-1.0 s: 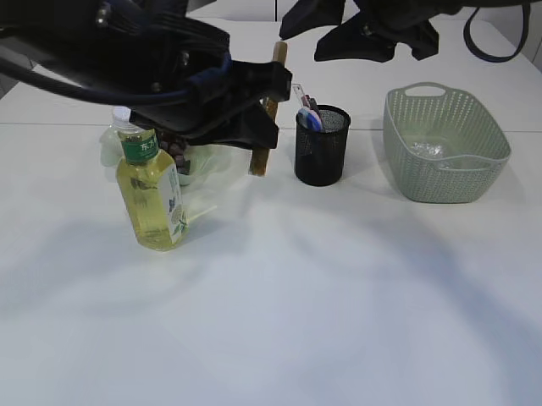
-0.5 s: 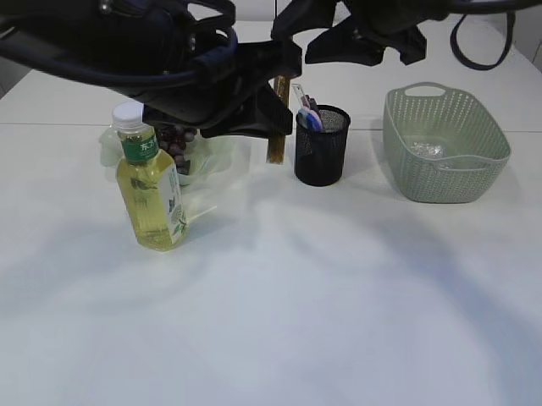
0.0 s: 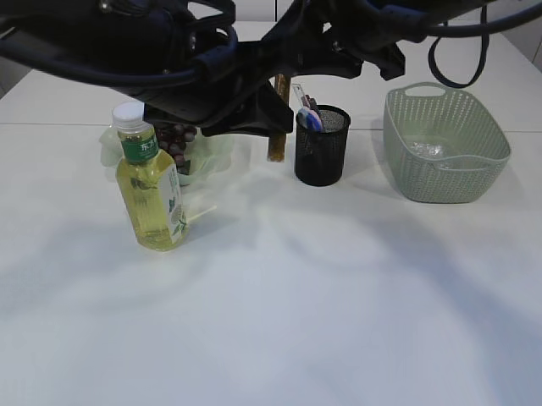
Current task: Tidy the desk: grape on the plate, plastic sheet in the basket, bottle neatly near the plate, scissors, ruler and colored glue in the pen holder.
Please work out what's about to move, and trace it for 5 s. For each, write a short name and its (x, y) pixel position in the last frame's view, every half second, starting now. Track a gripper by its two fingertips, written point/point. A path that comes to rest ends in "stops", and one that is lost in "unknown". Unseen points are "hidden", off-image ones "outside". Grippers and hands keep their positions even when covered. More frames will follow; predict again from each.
gold glitter glue tube: (281, 96) (282, 96) (283, 97) (286, 98) (298, 93) (315, 82) (339, 74) (335, 93) (330, 113) (327, 129) (329, 132)
robot's left gripper: (290, 128)/(294, 127) (290, 128)/(294, 127) (290, 128)/(294, 127) (277, 134)/(309, 125) (248, 158)/(292, 153) (209, 186)/(251, 183) (140, 241)/(179, 239) (64, 229)/(106, 225) (31, 228)/(73, 226) (31, 228)/(72, 227) (24, 235)/(65, 235)
robot's right gripper: (269, 46)/(291, 64) (278, 59)/(292, 69) (281, 62)/(291, 69) (283, 64)/(293, 70) (289, 54)/(298, 59) (311, 52)/(321, 55) (338, 43)/(347, 46) (340, 39)/(349, 40) (346, 58)/(355, 58) (333, 66)/(360, 67) (312, 93)/(339, 98)

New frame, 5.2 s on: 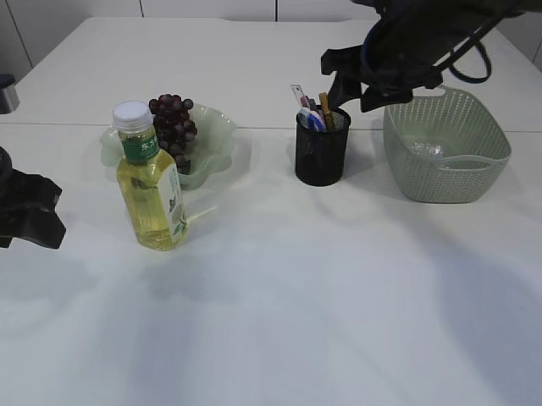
robot's left gripper: (19, 237)/(60, 238) outside/(10, 215) outside outside stops
robot's right gripper: (339, 102)/(368, 105) (410, 127)/(446, 121) (477, 154)/(519, 146) outside outside stops

